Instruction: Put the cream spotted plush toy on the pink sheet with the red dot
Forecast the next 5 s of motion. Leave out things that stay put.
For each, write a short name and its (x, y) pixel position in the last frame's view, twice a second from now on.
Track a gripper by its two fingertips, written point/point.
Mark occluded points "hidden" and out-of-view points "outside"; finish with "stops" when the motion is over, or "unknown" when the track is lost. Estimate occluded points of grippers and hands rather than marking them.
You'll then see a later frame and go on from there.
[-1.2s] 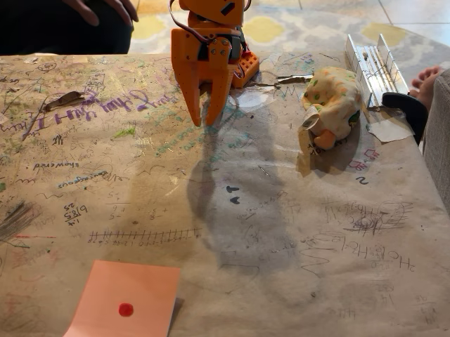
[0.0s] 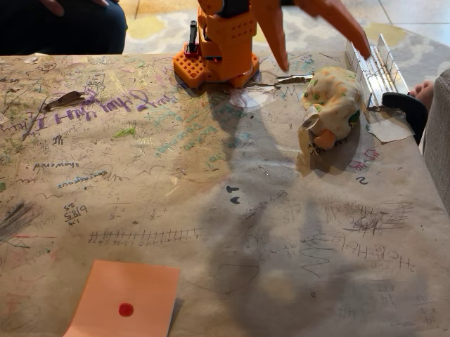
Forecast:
cream spotted plush toy: (331, 106) (329, 108) (329, 108) (331, 109) (332, 52) hidden hidden hidden (96, 301) stops
orange robot gripper: (285, 71)/(368, 58) (299, 98)/(383, 96) (309, 109)/(377, 111) (318, 108)/(355, 111) (321, 49)/(346, 56) outside outside outside (162, 235)/(134, 191) (188, 195)/(185, 161) (220, 144)/(249, 124)

